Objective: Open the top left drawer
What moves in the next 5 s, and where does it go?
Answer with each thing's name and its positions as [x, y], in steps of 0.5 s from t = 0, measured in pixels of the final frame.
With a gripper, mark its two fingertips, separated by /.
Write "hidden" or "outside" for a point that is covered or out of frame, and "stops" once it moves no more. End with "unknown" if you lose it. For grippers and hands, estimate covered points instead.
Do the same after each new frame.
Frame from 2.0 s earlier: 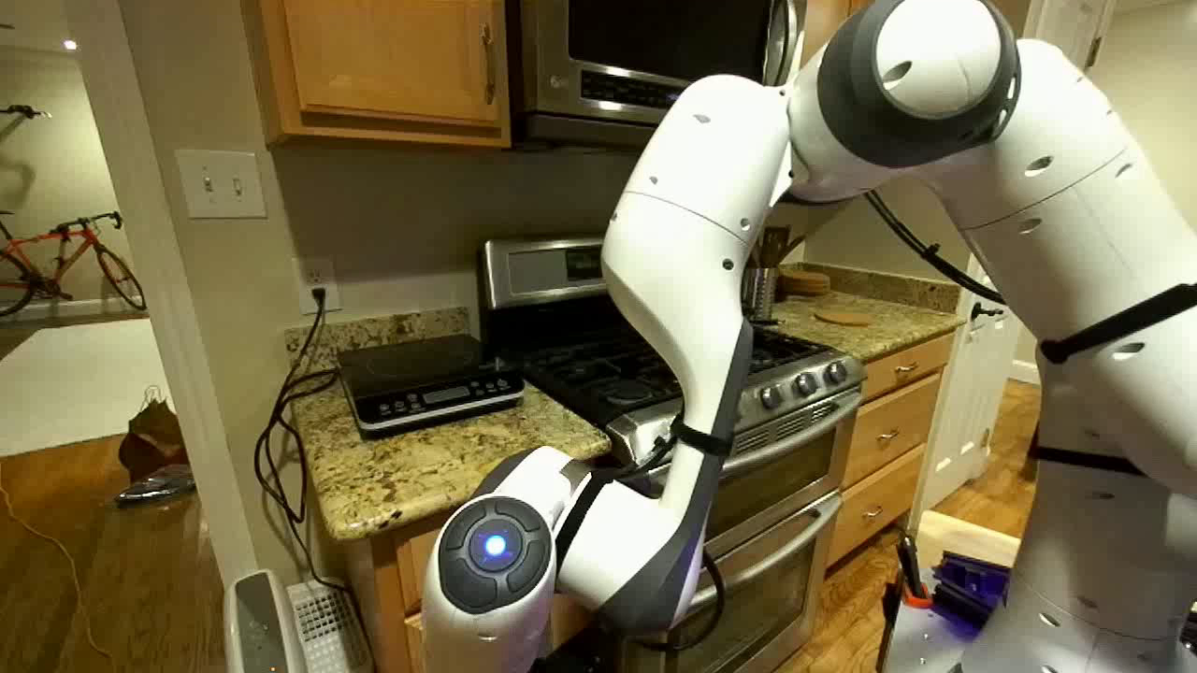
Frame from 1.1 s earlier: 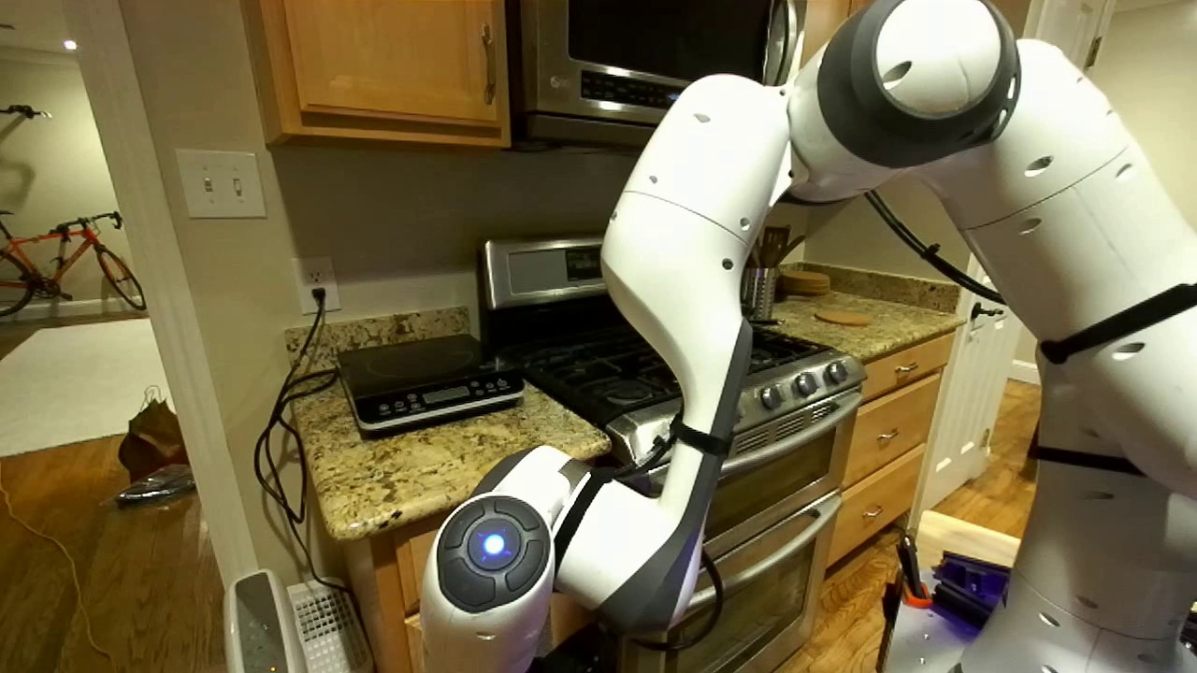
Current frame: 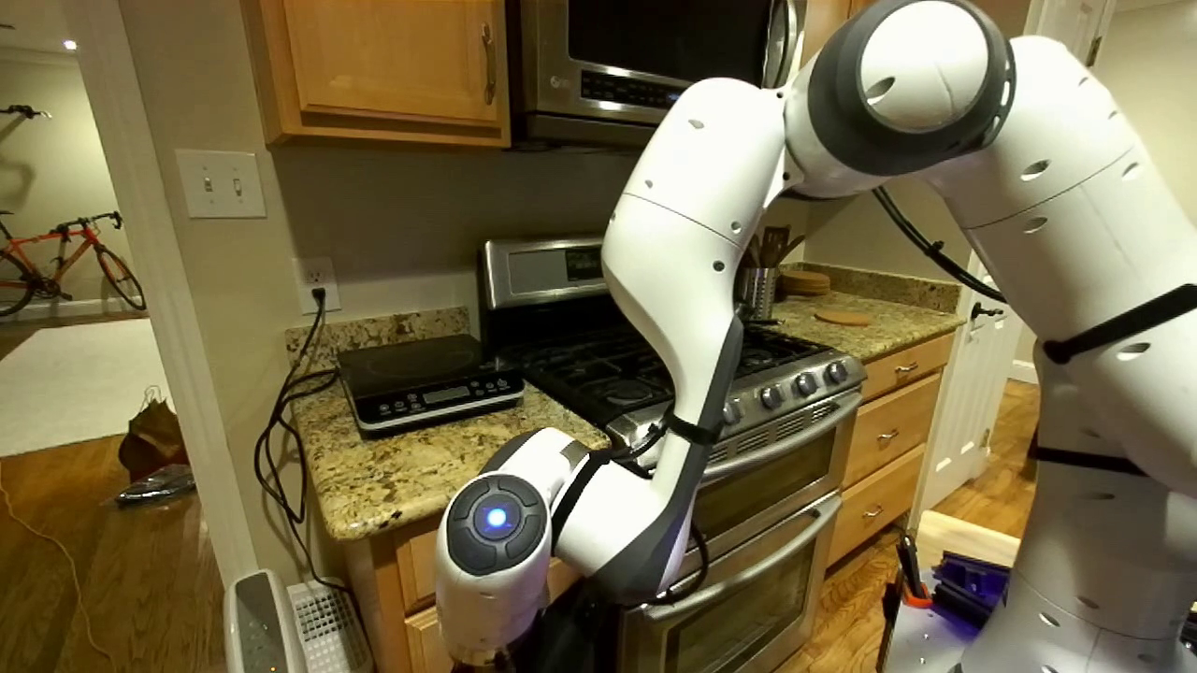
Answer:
gripper: [499, 630]/outside [511, 608]/outside [516, 569]/[504, 640] [519, 566]/[506, 636] [515, 530]/[504, 591] [514, 533]/[511, 591] [506, 530]/[513, 587] [495, 525]/[509, 583] [494, 514]/[510, 571] [519, 520]/[531, 576] [522, 519]/[531, 575]

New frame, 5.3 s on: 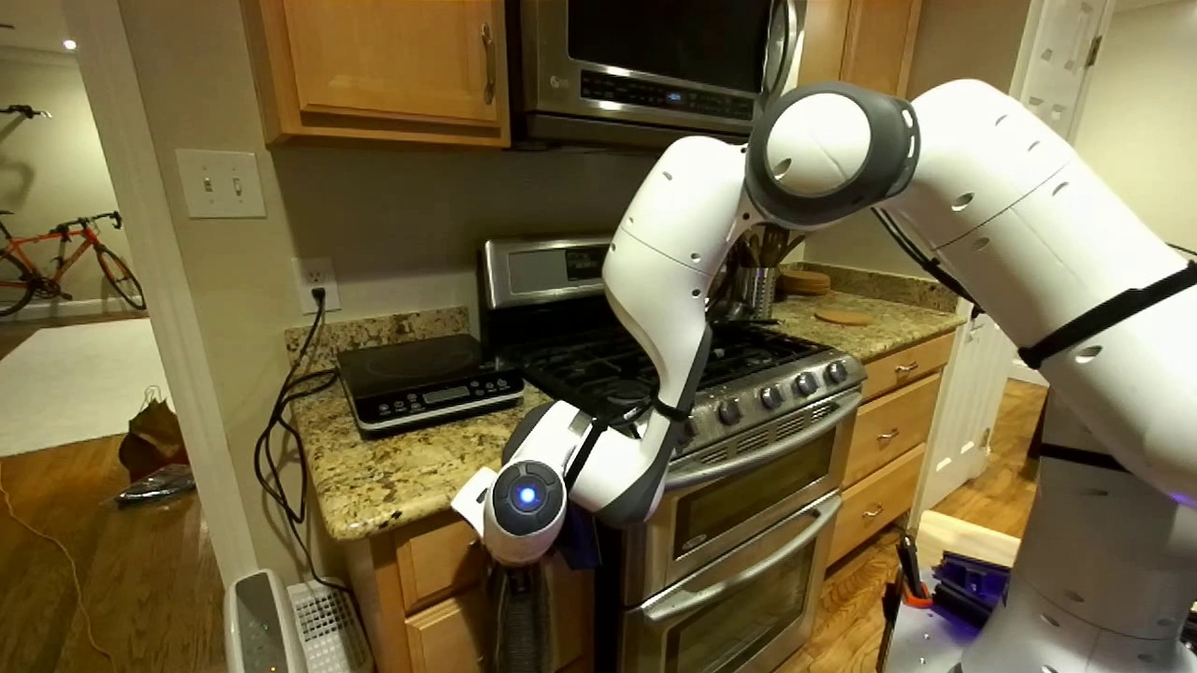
gripper: [511, 522]/[516, 579] [503, 531]/[505, 565] [502, 533]/[504, 552] [502, 534]/[503, 553] [502, 538]/[503, 555] [507, 546]/[509, 563] [507, 546]/[509, 563] [507, 542]/[509, 559] [506, 542]/[509, 559] [510, 616]/[513, 627] outside

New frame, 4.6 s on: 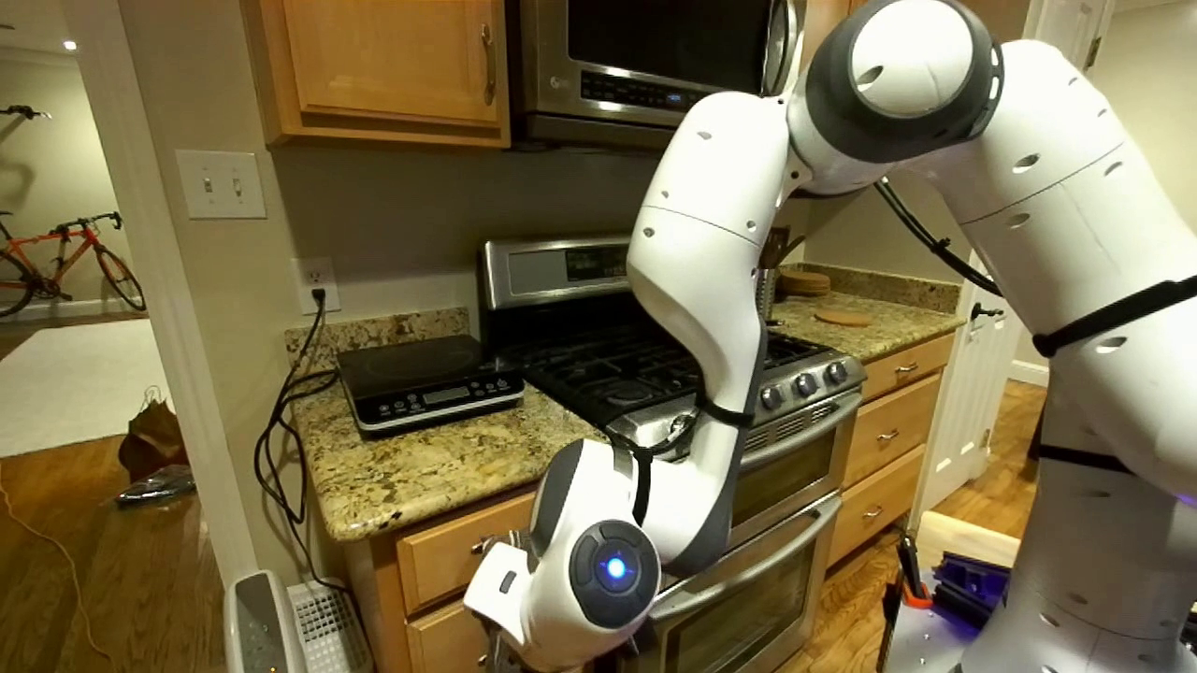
gripper: [515, 650]/[516, 654] outside [519, 570]/[532, 625] [519, 513]/[532, 574] [509, 521]/[520, 582] [504, 528]/[515, 586] [502, 530]/[511, 581] [501, 536]/[506, 563] [502, 538]/[506, 555] stops

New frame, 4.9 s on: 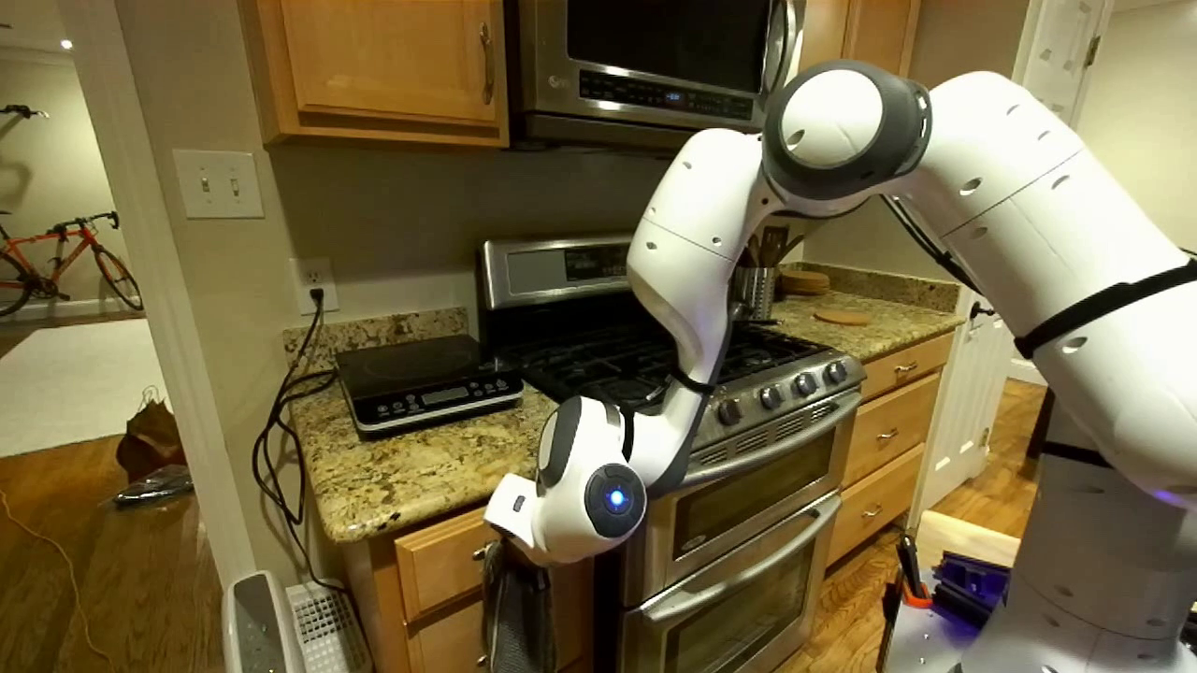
wooden drawer with metal handle: [486, 548] [486, 548] [486, 548] [488, 550] [489, 552] [493, 556] [509, 566] [525, 577] [537, 585] stops
gripper: [504, 546]/[509, 562] [504, 546]/[509, 563] [505, 547]/[509, 563] [504, 542]/[508, 558] [504, 543]/[508, 559] [508, 549]/[513, 565] [545, 601]/[551, 620] [583, 652]/outside [557, 652]/outside [494, 640]/outside [515, 595]/outside

